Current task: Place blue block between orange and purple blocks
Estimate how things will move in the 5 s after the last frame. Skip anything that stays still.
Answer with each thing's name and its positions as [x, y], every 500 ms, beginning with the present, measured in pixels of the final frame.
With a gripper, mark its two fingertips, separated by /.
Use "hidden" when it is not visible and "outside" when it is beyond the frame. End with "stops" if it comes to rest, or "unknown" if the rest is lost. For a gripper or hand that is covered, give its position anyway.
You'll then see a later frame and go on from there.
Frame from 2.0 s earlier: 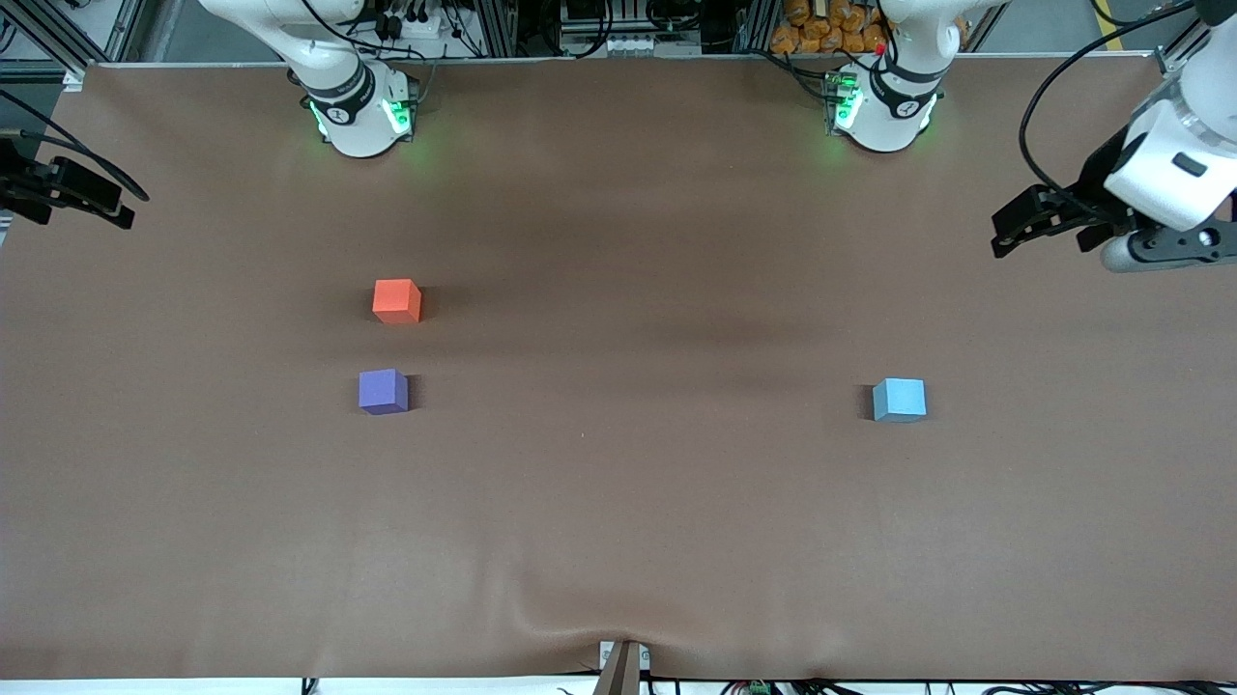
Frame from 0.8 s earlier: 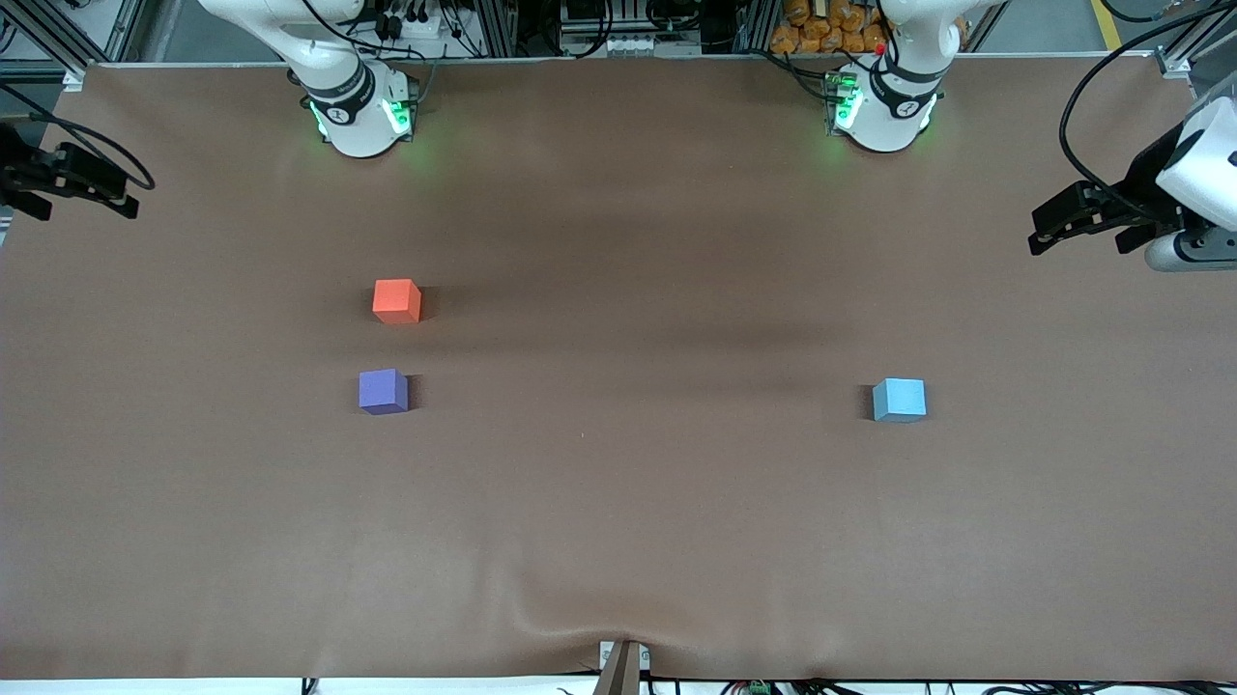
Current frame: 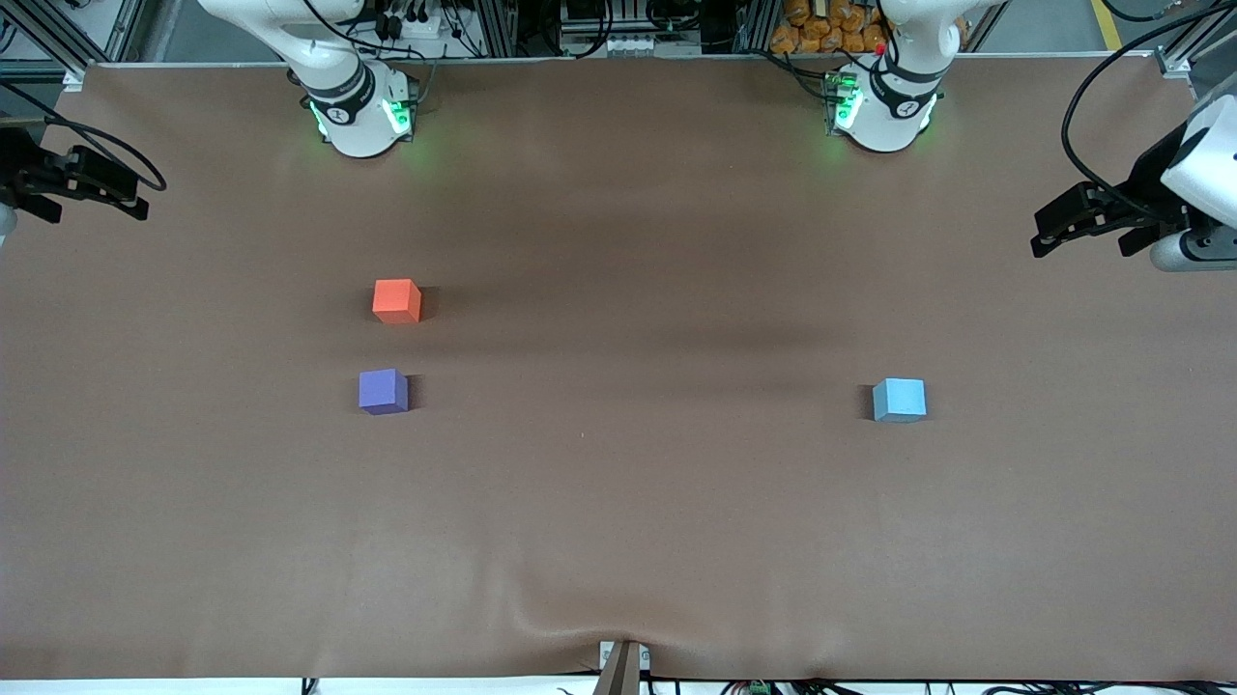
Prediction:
light blue block: [899, 400] [899, 400] [899, 400] [899, 400] [899, 400] [899, 400] [899, 400] [899, 400] [899, 400] [898, 400] [849, 398]
robot's left gripper: [1038, 251]/[1118, 249] [1036, 251]/[1116, 250] [1038, 252]/[1118, 249] [1038, 252]/[1118, 249] [1039, 255]/[1119, 253] [995, 333]/[1065, 330] [897, 387]/[956, 388] [872, 405]/[924, 406] [879, 395]/[931, 394] [877, 394]/[926, 394] [863, 399]/[896, 401]
robot's right gripper: [64, 216]/[145, 213] [64, 216]/[145, 213] [64, 216]/[145, 214] [69, 220]/[149, 217] [105, 240]/[182, 237] [105, 242]/[182, 240] [109, 247]/[185, 245] [116, 256]/[192, 253] [207, 284]/[279, 281] [318, 320]/[386, 316] [374, 353]/[439, 350]

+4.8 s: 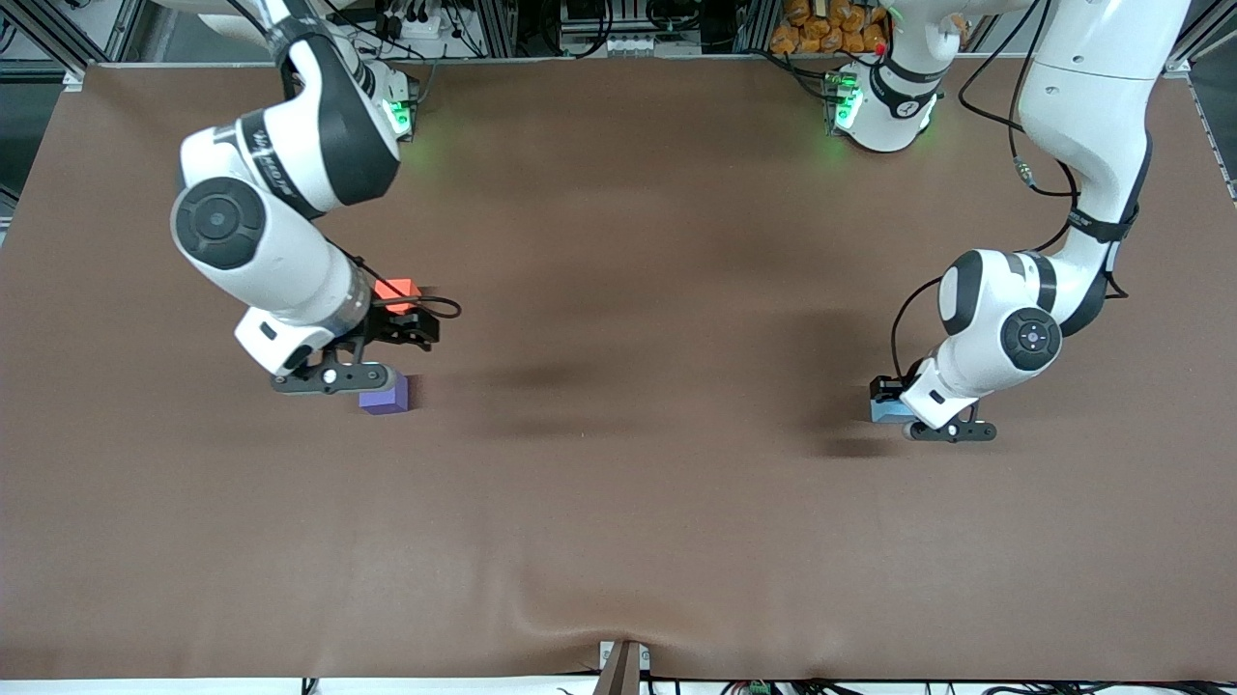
light blue block: [897, 400] [758, 395] [632, 389] [580, 380] [580, 380] [580, 380] [580, 382] [579, 385] [574, 389] [515, 382] [446, 365]
robot's left gripper: [879, 397]/[911, 397] [777, 398]/[810, 407] [616, 374]/[645, 389] [558, 362]/[600, 379] [657, 395]/[719, 405] [911, 397]/[987, 398] [985, 366]/[1063, 362] [987, 356]/[1067, 353] stops
robot's right gripper: [358, 348]/[424, 344] [398, 368]/[462, 363] [408, 367]/[471, 358] [411, 372]/[473, 360] [432, 364]/[492, 358] [528, 343]/[579, 362] [562, 354]/[607, 376] [553, 368]/[598, 389] [561, 377]/[590, 391] [503, 374]/[537, 382] [423, 360]/[458, 361]

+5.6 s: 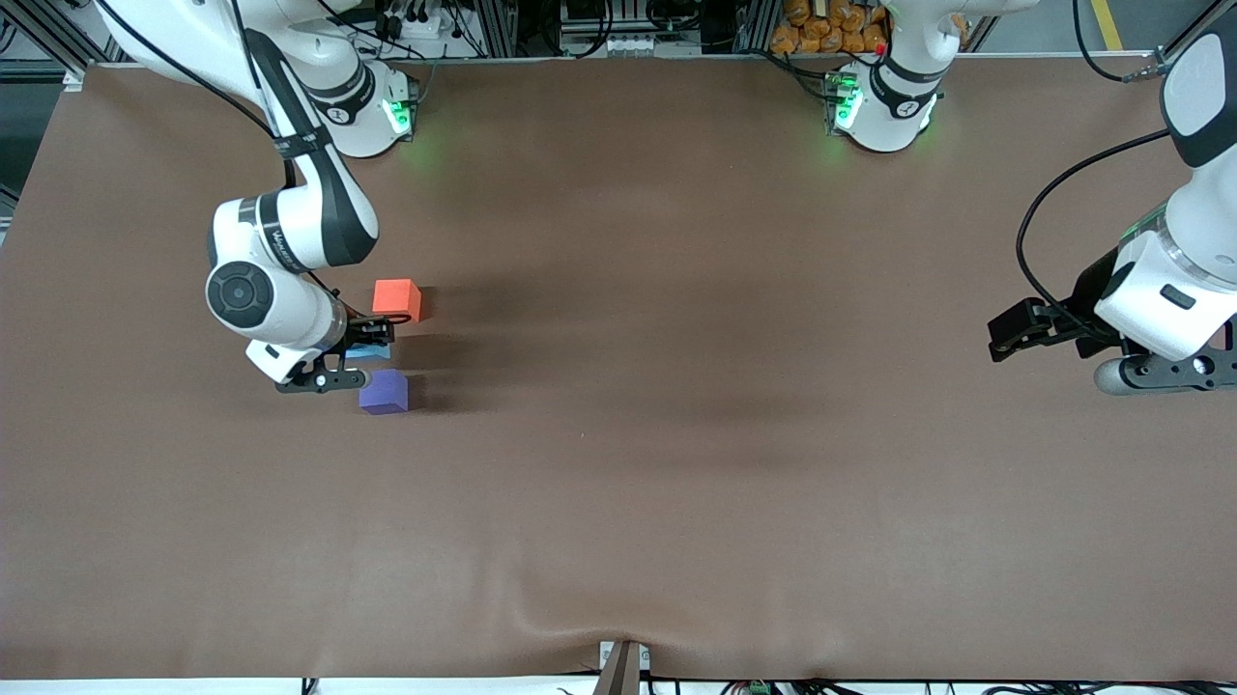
light blue block: [369, 340] [375, 339] [381, 338] [389, 338] stops
robot's left gripper: [996, 354]/[1076, 350] [997, 355]/[1077, 351] [1002, 352]/[1082, 347] [1006, 341]/[1087, 336] [1003, 338]/[1084, 333] [1003, 337]/[1083, 333] [1003, 337]/[1083, 333] [1004, 337]/[1085, 332] [1016, 338]/[1097, 331] [1034, 305]/[1118, 299] [1035, 253]/[1121, 248]
robot's right gripper: [347, 343]/[381, 340] [357, 338]/[389, 336] [360, 341]/[392, 338] [370, 338]/[401, 337] [377, 338]/[408, 337] [367, 339]/[414, 338] [304, 338]/[359, 339] [137, 316]/[200, 313] [17, 208]/[97, 207] [15, 202]/[95, 203] outside/[80, 202]

